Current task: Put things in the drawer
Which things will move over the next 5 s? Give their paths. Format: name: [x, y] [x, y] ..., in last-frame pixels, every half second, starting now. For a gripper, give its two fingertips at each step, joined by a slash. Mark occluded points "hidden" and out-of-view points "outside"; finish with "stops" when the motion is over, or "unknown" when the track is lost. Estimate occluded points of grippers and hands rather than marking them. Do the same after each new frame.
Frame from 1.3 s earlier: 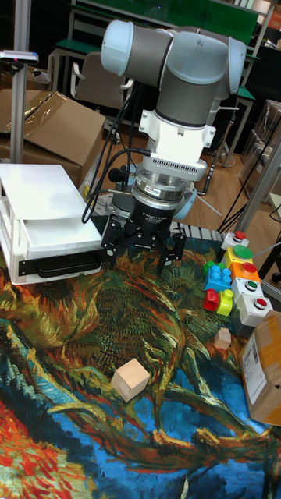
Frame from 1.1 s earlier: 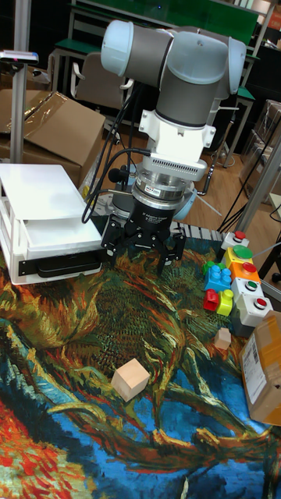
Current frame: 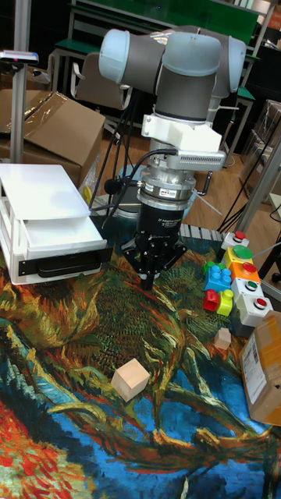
black two-finger gripper: [146, 289]/[149, 289] [145, 289]/[148, 289] [143, 289]/[147, 289] [146, 291]/[149, 290] [162, 298]/[165, 298] [178, 306]/[182, 306] [175, 305]/[178, 305] [172, 304]/[175, 303] [171, 309]/[175, 309] [173, 319]/[177, 318] [168, 328]/[177, 324]

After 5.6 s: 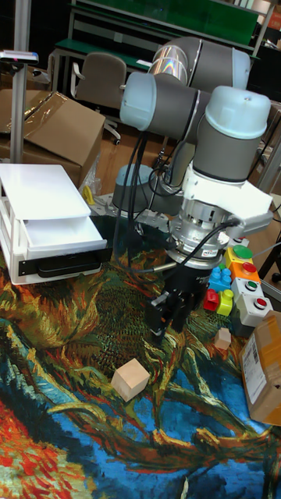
black two-finger gripper: [157, 343]/[177, 331] [147, 349]/[171, 334] [136, 354]/[165, 337] [129, 362]/[161, 344] [124, 372]/[157, 353] [119, 382]/[154, 362] [118, 383]/[153, 363] [117, 384]/[151, 365] [117, 386]/[149, 367] [120, 389]/[147, 371] [122, 388]/[147, 372]

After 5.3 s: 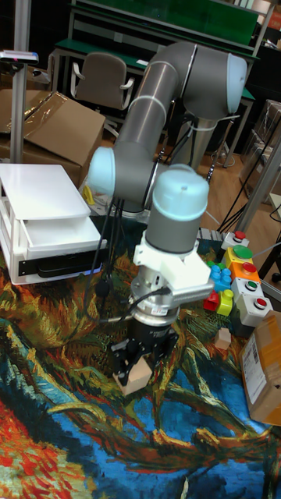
large wooden cube: [133, 375] [131, 362] [129, 349] [125, 338] [120, 324] [117, 312] [116, 307] [118, 311] [119, 297] [121, 272] [117, 254]
black two-finger gripper: [124, 385]/[149, 370] [122, 371]/[147, 356] [120, 357]/[145, 343] [117, 346]/[142, 332] [112, 332]/[138, 319] [110, 321]/[135, 308] [108, 315]/[135, 303] [109, 319]/[136, 307] [110, 304]/[138, 293] [112, 278]/[140, 269] [107, 260]/[136, 251]

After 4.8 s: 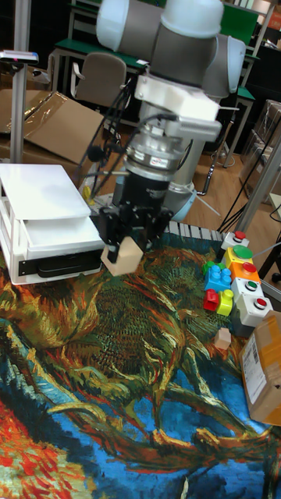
large wooden cube: [122, 257] [110, 250] [98, 244] [88, 239] [89, 238] [90, 237] [84, 233] [76, 227] [69, 221] [70, 225] [71, 229]
black two-finger gripper: [112, 262]/[141, 254] [100, 255]/[128, 248] [88, 249]/[116, 242] [78, 243]/[105, 237] [79, 243]/[107, 236] [79, 243]/[108, 236] [73, 238]/[102, 233] [65, 231]/[94, 228] [58, 225]/[86, 224] [59, 229]/[87, 228] [60, 233]/[88, 231]

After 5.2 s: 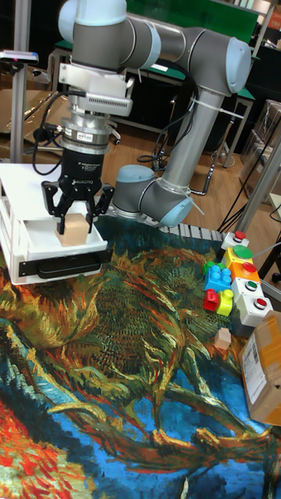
large wooden cube: [72, 230] [73, 228] [72, 229] [71, 231] [69, 233] [70, 236] [70, 240] [68, 246] [66, 253] stops
black two-finger gripper: [61, 234]/[89, 233] [62, 233]/[89, 232] [61, 234]/[89, 232] [60, 236]/[87, 234] [58, 239]/[85, 236] [59, 242]/[86, 239] [60, 241]/[87, 238] [61, 236]/[88, 233] [62, 231]/[89, 227] [79, 226]/[83, 226] [81, 229]/[85, 229]

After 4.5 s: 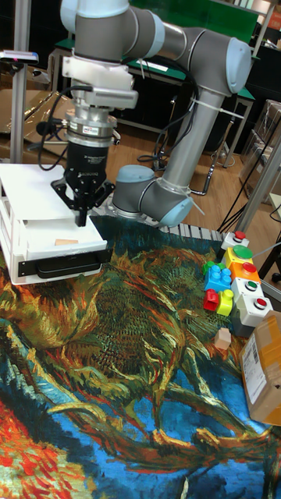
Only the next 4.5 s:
black two-finger gripper: [79, 226]/[83, 226] [81, 229]/[85, 229] [85, 232]/[88, 232] [90, 235]/[93, 235] [94, 236]/[98, 236] [101, 241]/[104, 241] [109, 248]/[113, 248] [117, 255]/[121, 255] [117, 260]/[121, 260] [111, 262]/[114, 262]

